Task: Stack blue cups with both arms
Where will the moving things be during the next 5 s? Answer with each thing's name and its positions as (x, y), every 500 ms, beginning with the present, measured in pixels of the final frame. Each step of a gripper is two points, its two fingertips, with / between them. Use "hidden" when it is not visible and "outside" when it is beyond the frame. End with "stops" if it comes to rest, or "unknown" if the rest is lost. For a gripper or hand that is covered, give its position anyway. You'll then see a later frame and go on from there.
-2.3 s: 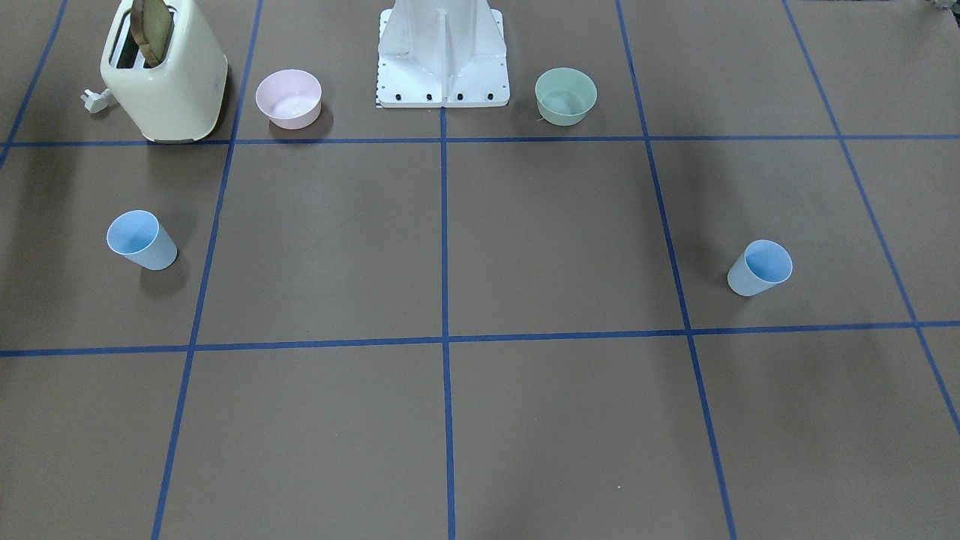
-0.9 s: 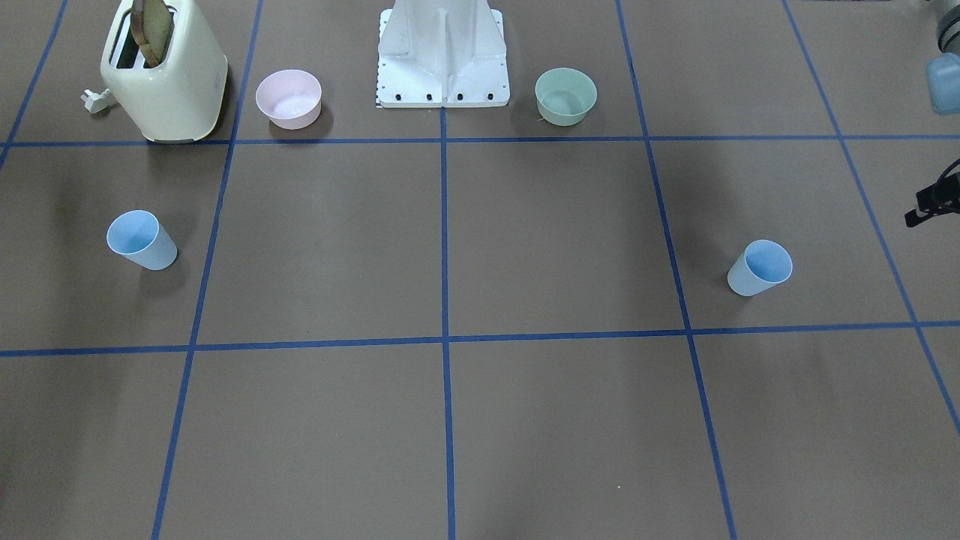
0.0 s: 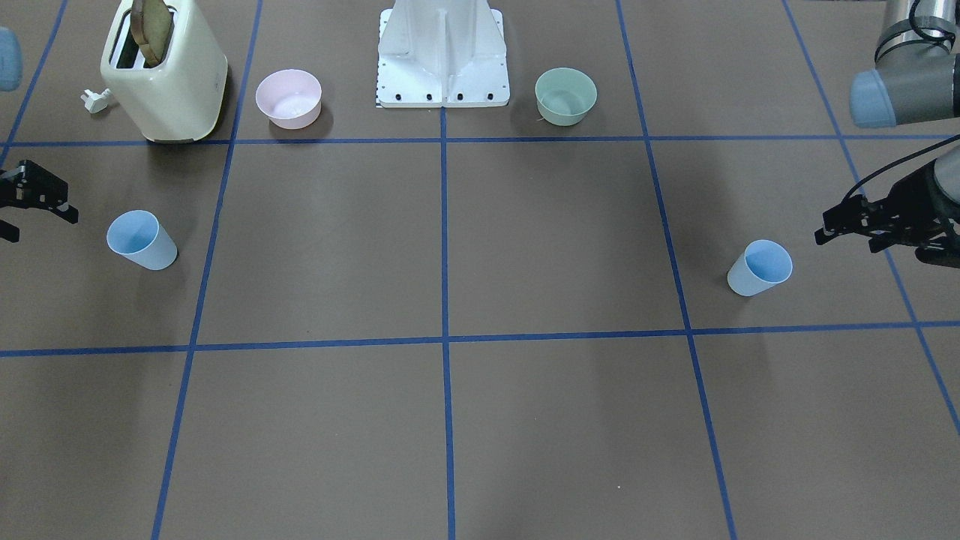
light blue cup: (759, 268) (759, 268) (759, 268) (759, 268) (757, 266) (736, 262) (693, 257) (644, 250) (561, 237) (520, 227) (503, 221)
robot's left gripper: (868, 248)/(817, 240) (835, 249)/(786, 241) (813, 258)/(770, 252) (808, 263)/(771, 258) (791, 264)/(764, 259) (774, 262)/(772, 262) (748, 260)/(747, 260) (660, 243)/(658, 243) (581, 229)/(580, 229) (538, 218)/(537, 218) (525, 213)/(524, 213)
robot's right gripper: (76, 219)/(21, 237) (84, 227)/(19, 245) (86, 228)/(22, 245) (103, 226)/(40, 243) (109, 224)/(47, 242) (109, 225)/(48, 242) (110, 224)/(48, 241) (117, 222)/(56, 240) (126, 220)/(66, 238) (132, 220)/(77, 237) (135, 226)/(84, 241)

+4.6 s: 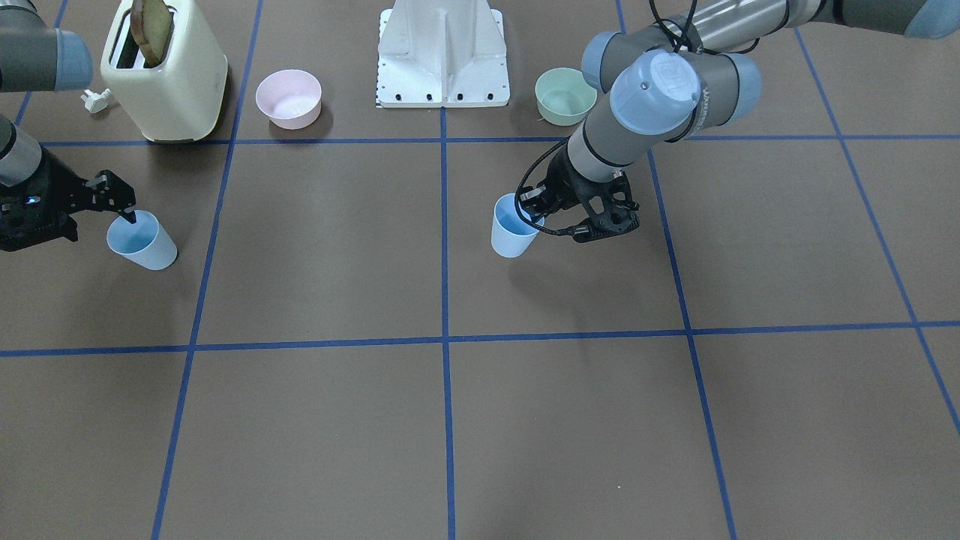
light blue cup: (514, 225) (501, 220) (488, 216) (477, 214) (470, 215) (463, 217) (458, 224) (454, 234) (450, 244) (445, 250) (443, 253)
light blue cup: (142, 240) (142, 240) (142, 240) (143, 240) (145, 241) (146, 243) (158, 245) (177, 248) (197, 251) (225, 248) (264, 242)
robot's left gripper: (535, 217)/(534, 217) (523, 212)/(522, 212) (509, 207)/(508, 208) (493, 203)/(492, 203) (488, 204)/(487, 204) (481, 204)/(479, 204) (477, 216)/(476, 216) (469, 227)/(468, 228) (469, 237)/(468, 237) (465, 240)/(463, 240) (469, 239)/(452, 241)
robot's right gripper: (133, 221)/(79, 237) (136, 227)/(84, 243) (137, 235)/(91, 249) (130, 241)/(102, 250) (127, 245)/(108, 250) (122, 250)/(121, 251) (117, 255)/(115, 256) (140, 262)/(138, 262) (163, 260)/(161, 261) (200, 255)/(198, 256) (230, 250)/(228, 250)

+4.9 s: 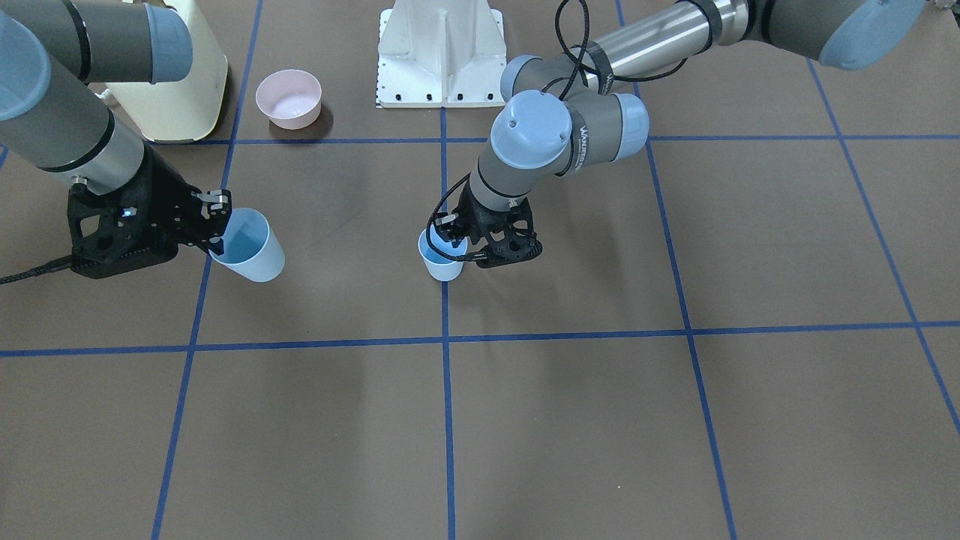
light blue cup: (247, 245) (306, 237) (364, 229) (406, 223) (426, 219) (436, 223) (442, 232) (443, 241) stops
robot's left gripper: (464, 240)/(459, 240) (486, 240)/(455, 244) (557, 255)/(525, 255) (644, 276)/(611, 271) (686, 283)/(652, 276) (689, 283)/(656, 276) (689, 283)/(656, 276) (690, 283)/(656, 276) (691, 284)/(658, 276) (720, 287)/(686, 279) (832, 291)/(789, 277)
robot's right gripper: (219, 252)/(217, 252) (270, 239)/(268, 240) (340, 229)/(338, 230) (386, 231)/(385, 231) (406, 224)/(404, 224) (415, 225)/(413, 226) (422, 238)/(420, 239) (422, 240)/(419, 241) (431, 240)/(397, 250) (409, 249)/(346, 265) (264, 287)/(193, 296)

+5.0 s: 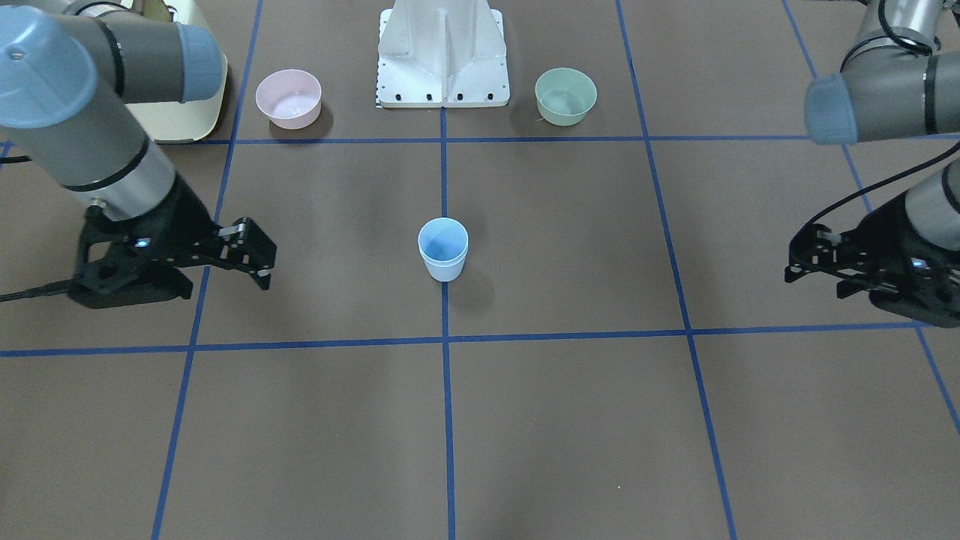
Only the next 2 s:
robot's left gripper: (832, 291)/(789, 277) (950, 281)/(891, 264) outside/(944, 220) outside/(941, 189) outside/(948, 184)
robot's right gripper: (264, 287)/(193, 296) (81, 314)/(1, 318) outside outside outside

